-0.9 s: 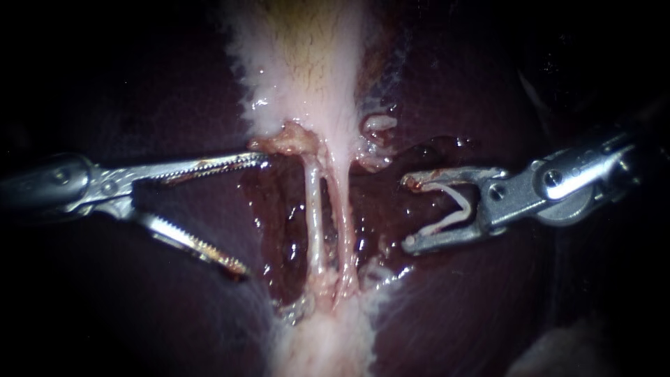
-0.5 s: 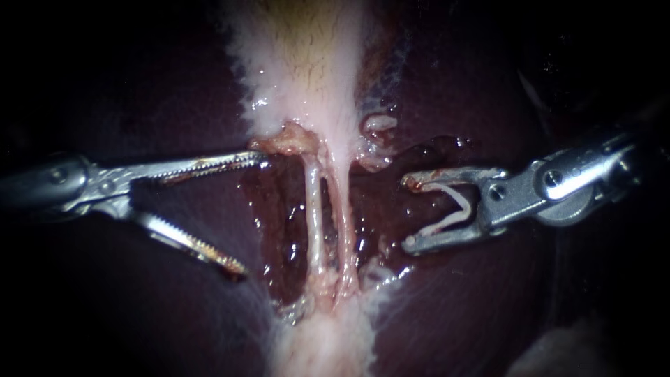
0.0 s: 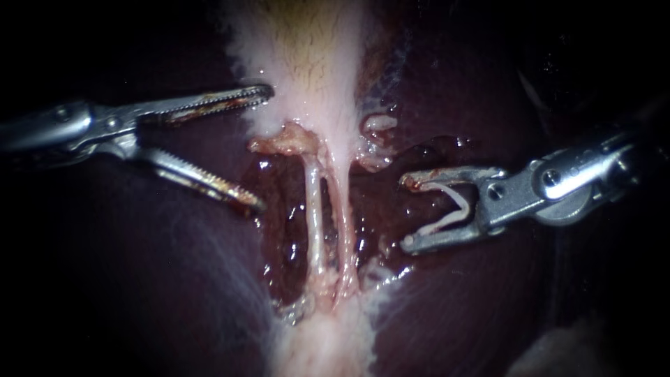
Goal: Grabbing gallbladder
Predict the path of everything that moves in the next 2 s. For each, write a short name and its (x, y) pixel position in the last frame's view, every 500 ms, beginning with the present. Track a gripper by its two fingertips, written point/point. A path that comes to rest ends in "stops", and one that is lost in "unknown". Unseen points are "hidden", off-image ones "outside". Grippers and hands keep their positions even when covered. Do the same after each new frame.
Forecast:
gallbladder: (309, 68) (309, 68) (308, 65) (304, 62) (298, 60)
left gripper: (272, 92)/(263, 209) (291, 97)/(278, 197) (290, 113)/(285, 158) (285, 121)/(284, 133) (276, 119)/(275, 131)

